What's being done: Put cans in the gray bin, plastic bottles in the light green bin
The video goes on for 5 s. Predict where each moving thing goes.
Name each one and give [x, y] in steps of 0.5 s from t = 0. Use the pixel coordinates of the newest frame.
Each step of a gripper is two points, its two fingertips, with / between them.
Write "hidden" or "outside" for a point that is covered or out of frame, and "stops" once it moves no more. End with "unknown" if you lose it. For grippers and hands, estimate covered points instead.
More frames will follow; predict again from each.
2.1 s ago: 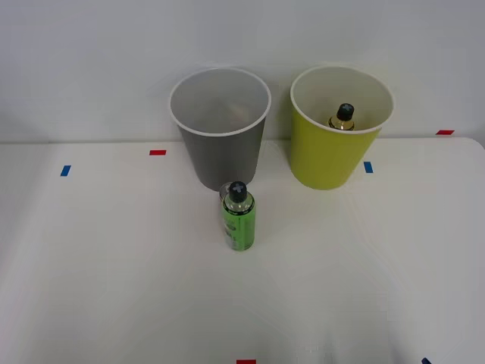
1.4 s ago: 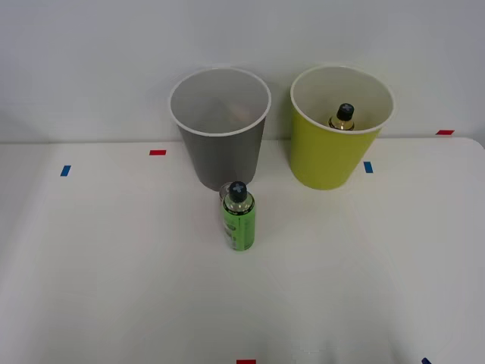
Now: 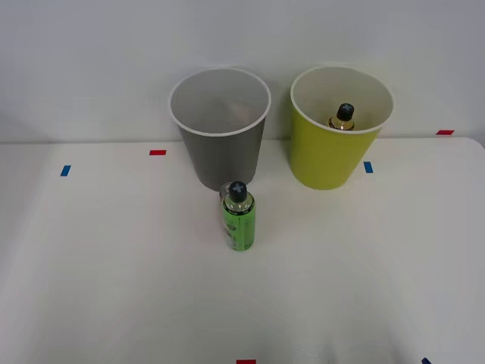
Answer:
robot's right gripper: outside outside outside outside outside [346, 362]/[410, 353] [306, 335]/[364, 316] [263, 286]/[316, 267] [243, 261]/[293, 242] [224, 240]/[271, 221] [215, 221]/[261, 202]

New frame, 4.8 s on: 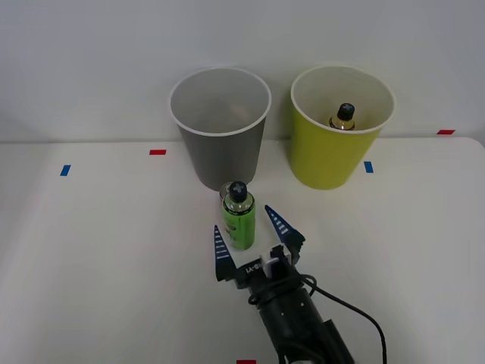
green plastic bottle with black cap: [239, 218] [239, 218] [239, 218] [239, 220] [248, 231] [259, 244] [268, 216] [276, 178] [284, 139] [298, 86] [309, 68]
robot's right gripper: [219, 227]/[265, 209] [213, 218]/[258, 198] [215, 214]/[251, 197] [229, 208]/[237, 204] [233, 210]/[241, 207] [245, 227]/[253, 223] [270, 238]/[280, 235] [277, 202]/[287, 198] [268, 132]/[278, 129] [284, 69]/[294, 68] [297, 50]/[307, 49]

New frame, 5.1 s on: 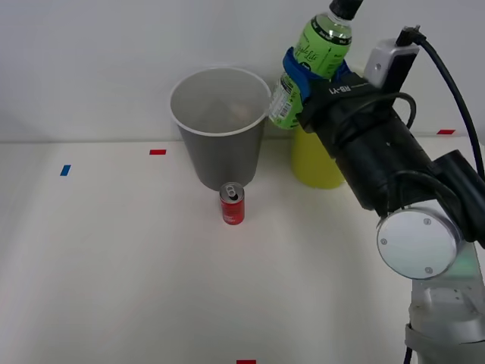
green plastic bottle with black cap: [311, 66] [322, 51] [333, 35] [348, 30] [350, 28] [348, 28] [342, 44] [333, 108] [337, 125] [341, 134] [341, 134]
robot's right gripper: [299, 50]/[309, 49] [309, 41]/[319, 40] [325, 17]/[334, 17] [340, 18]/[350, 17] [340, 18]/[350, 17] [340, 17]/[349, 17] [325, 18]/[358, 18] [313, 16]/[364, 20] [311, 15]/[361, 19] [307, 43]/[358, 42] [322, 96]/[378, 93]

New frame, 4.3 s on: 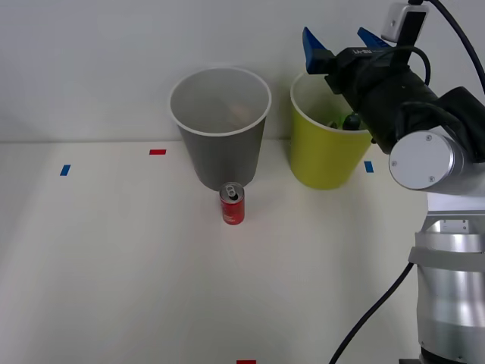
robot's right gripper: [309, 32]/[359, 33] [313, 72]/[368, 70] [346, 141]/[405, 141] [366, 227]/[437, 222] [379, 292]/[455, 288] [368, 343]/[440, 343] outside outside outside outside outside/[434, 362]

